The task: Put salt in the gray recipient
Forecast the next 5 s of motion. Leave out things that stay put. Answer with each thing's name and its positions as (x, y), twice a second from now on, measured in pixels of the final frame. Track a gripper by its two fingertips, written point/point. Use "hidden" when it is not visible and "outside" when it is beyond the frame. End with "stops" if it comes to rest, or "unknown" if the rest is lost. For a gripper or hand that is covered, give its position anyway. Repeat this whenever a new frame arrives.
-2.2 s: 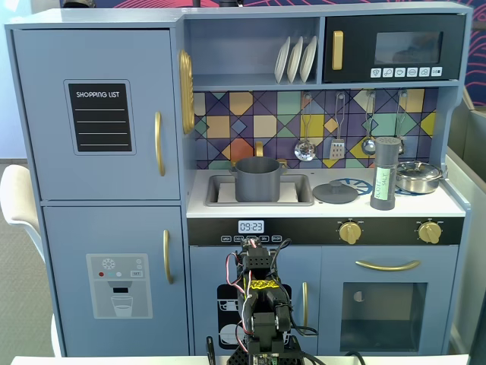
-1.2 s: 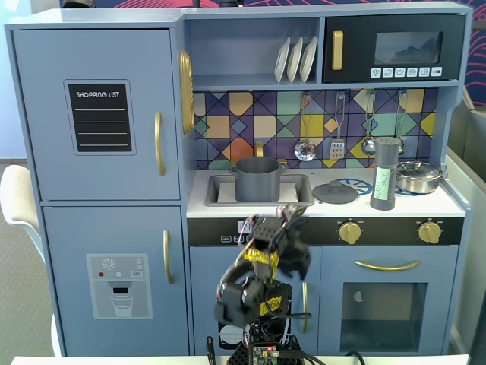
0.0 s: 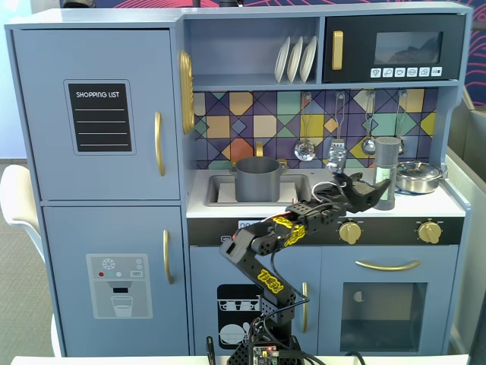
gray salt shaker with green label: (385, 174) (385, 174) (385, 174) (385, 174) (387, 173) (376, 157) (352, 137) (296, 116) (261, 122) (241, 124) (238, 129)
black robot gripper: (390, 180)/(362, 173) (395, 176)/(369, 171) (402, 172)/(376, 168) (406, 169)/(381, 165) (405, 165)/(384, 163) (390, 153)/(372, 149) (363, 139)/(348, 130) (299, 125)/(293, 108) (260, 129)/(268, 113) (236, 129)/(253, 115) (233, 133)/(252, 121)

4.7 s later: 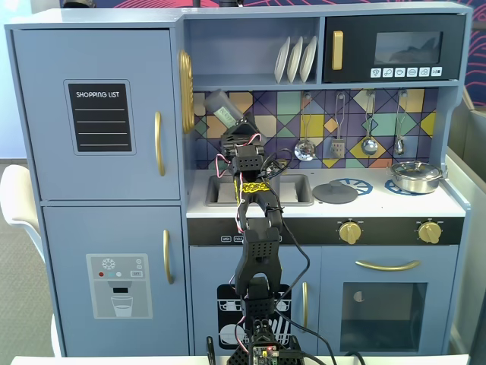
gray salt shaker with green label: (237, 124) (239, 133) (239, 134) (233, 129) (229, 127) (232, 128) (276, 130) (329, 131) (380, 152) (387, 163) (382, 173)
black robot gripper: (232, 129)/(251, 115) (234, 137)/(253, 125) (234, 138)/(253, 126) (228, 134)/(247, 122) (224, 131)/(242, 120) (227, 133)/(245, 123) (276, 134)/(282, 122) (337, 134)/(326, 121) (398, 147)/(377, 143) (405, 154)/(384, 153) (399, 163)/(379, 162)

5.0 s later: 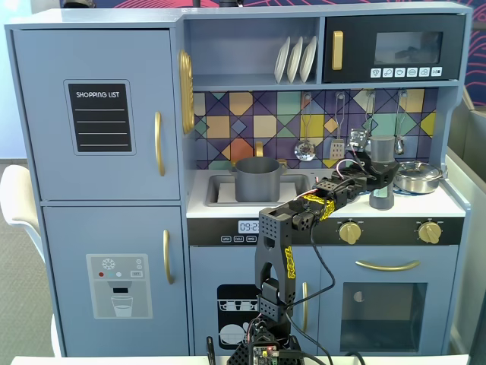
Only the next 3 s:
black robot gripper: (399, 163)/(379, 162) (402, 166)/(378, 163) (402, 176)/(375, 170) (364, 205)/(353, 197) (277, 239)/(269, 238) (260, 284)/(254, 284) (260, 286)/(254, 286)

